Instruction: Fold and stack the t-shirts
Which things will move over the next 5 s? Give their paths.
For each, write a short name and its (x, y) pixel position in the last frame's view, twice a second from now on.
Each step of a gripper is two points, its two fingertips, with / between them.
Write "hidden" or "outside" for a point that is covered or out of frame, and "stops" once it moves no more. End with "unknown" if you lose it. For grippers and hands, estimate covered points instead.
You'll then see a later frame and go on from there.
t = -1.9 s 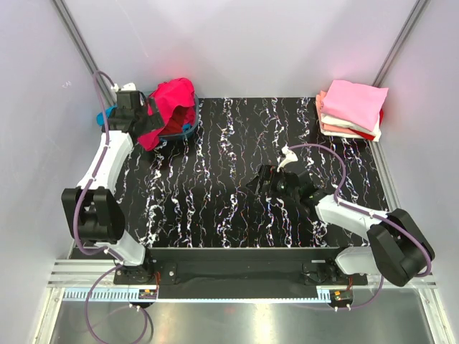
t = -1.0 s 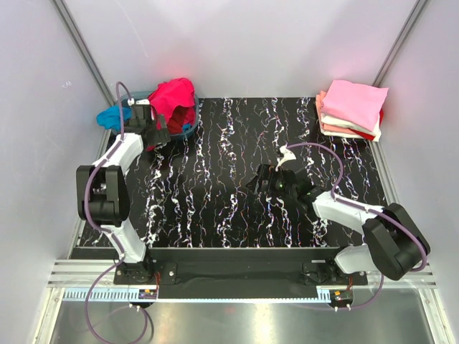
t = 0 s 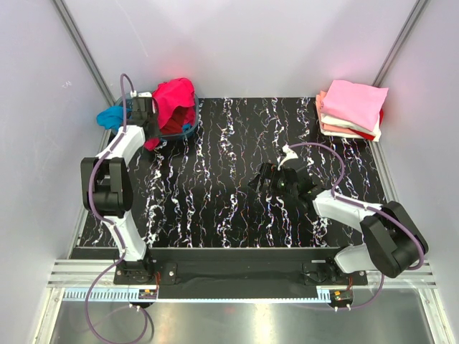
bright pink-red t-shirt: (166, 107) (186, 127) (205, 146) (220, 193) (221, 201) (216, 200) (212, 199) stops
robot's left gripper: (149, 134)/(153, 134) (155, 65)/(155, 65) (175, 48)/(176, 49) (206, 150)/(207, 150) (159, 156)/(172, 155) (159, 165)/(182, 162) (171, 205)/(189, 195) (174, 213)/(182, 204) (177, 213)/(177, 213) (173, 208)/(174, 207) (174, 207)/(174, 207)
robot's right gripper: (250, 184)/(268, 187) (250, 184)/(268, 187) (257, 181)/(273, 185) (272, 184)/(288, 186) (270, 203)/(287, 209) (269, 206)/(286, 212) stops

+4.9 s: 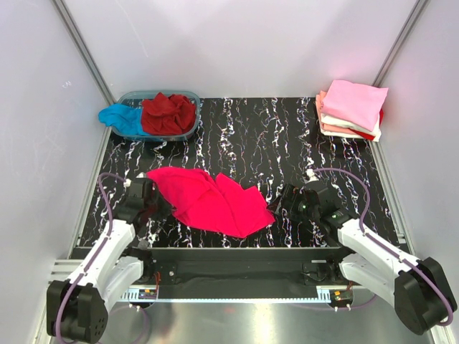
bright pink-red t-shirt: (210, 200) (214, 201) (207, 206) (200, 211) (192, 217) (191, 218) (191, 218) (190, 218) (197, 203) (218, 179) (235, 184)
robot's left gripper: (174, 208)/(174, 208) (142, 179)/(142, 179) (105, 196)/(105, 196) (97, 202)/(97, 202) (71, 214)/(71, 214) (79, 218)/(79, 218) (78, 219)/(78, 219) (77, 218)/(77, 218) (75, 208)/(75, 208) (82, 162)/(82, 162) (51, 146)/(51, 146)
robot's right gripper: (268, 207)/(286, 214) (257, 185)/(276, 192) (245, 189)/(263, 192) (251, 194)/(268, 197) (242, 182)/(257, 185) (214, 173)/(229, 171) (205, 183)/(220, 179) (214, 182)/(214, 182) (247, 162)/(247, 162) (321, 120)/(321, 120) (415, 155)/(415, 155)

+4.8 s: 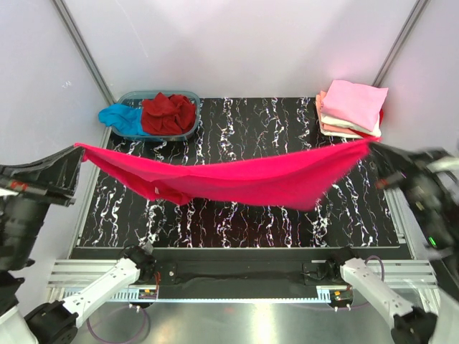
bright pink-red t-shirt: (233, 178) (239, 197) (246, 217) (254, 214) (257, 210) stops
robot's left gripper: (80, 143)/(80, 143) outside (174, 103)/(174, 103) (169, 130)/(193, 131) (157, 174)/(182, 172) (139, 184)/(165, 181) (139, 184)/(165, 181) (139, 183)/(165, 180) (139, 184)/(165, 180) (140, 183)/(167, 180) (144, 183)/(170, 181)
robot's right gripper: (372, 139)/(372, 139) (456, 144)/(456, 144) (316, 149)/(316, 149) (303, 162)/(326, 167) (238, 148)/(255, 145) (209, 160)/(219, 155) (209, 163)/(219, 158) (213, 161)/(218, 159) (216, 156)/(217, 155) (224, 140)/(226, 139) (246, 122)/(254, 120)

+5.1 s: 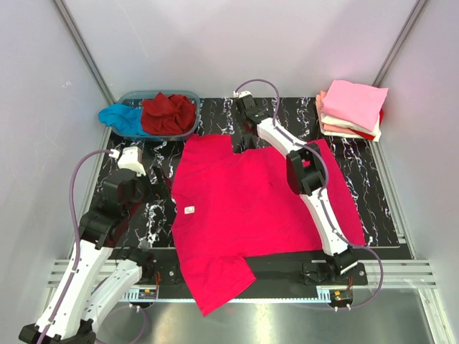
robot's left gripper: (144, 184)/(170, 181) (144, 184)/(170, 181) (146, 184)/(172, 182) (147, 184)/(173, 182) (154, 188)/(179, 187) (169, 242)/(192, 240) (175, 260)/(201, 268) (195, 293)/(215, 303) (188, 294)/(203, 299) (197, 301)/(200, 302) (203, 295)/(203, 295)
robot's right gripper: (244, 130)/(251, 128) (212, 135)/(218, 134) (217, 140)/(221, 139) (240, 125)/(245, 127) (234, 119)/(252, 122) (284, 112)/(308, 116) (285, 154)/(308, 160) (290, 164)/(313, 170) (290, 171)/(314, 177) (294, 172)/(318, 178) (322, 182)/(345, 198)

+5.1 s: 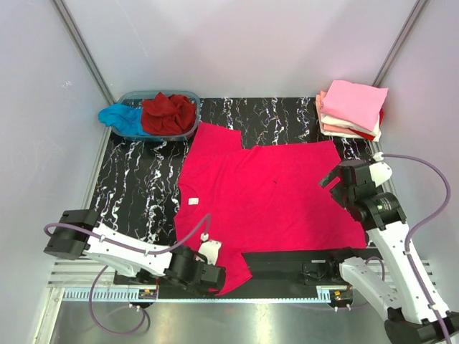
bright pink-red t-shirt: (259, 203) (259, 203) (259, 203) (259, 203) (259, 203) (258, 201) (259, 197) (259, 190) (259, 184) stops
robot's left gripper: (204, 291)/(204, 291) (205, 285)/(205, 285) (208, 285)/(209, 285) (213, 286)/(214, 286) (215, 286)/(215, 286) (217, 284)/(217, 284) (206, 261)/(206, 261) (194, 219)/(194, 219) (191, 186)/(191, 186) (189, 176)/(189, 176) (190, 168)/(190, 168)
robot's right gripper: (326, 181)/(346, 200) (351, 200)/(359, 223) (359, 219)/(362, 241) (366, 227)/(364, 245) (367, 228)/(365, 245) (358, 226)/(358, 226) (353, 218)/(353, 218) (353, 203)/(353, 203) (355, 195)/(355, 195) (351, 193)/(351, 193) (351, 194)/(351, 194)

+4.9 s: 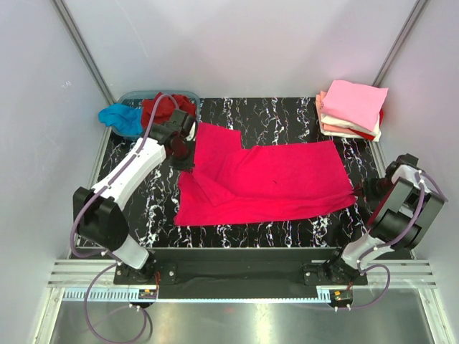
robot's right gripper: (351, 194)/(351, 194) (352, 183)/(354, 200) (351, 177)/(357, 200) (346, 184)/(351, 198) (342, 183)/(348, 198) (338, 151)/(343, 168) (341, 175)/(346, 187) (336, 188)/(341, 199) (353, 181)/(357, 191) (340, 196)/(344, 204) (339, 191)/(342, 197)

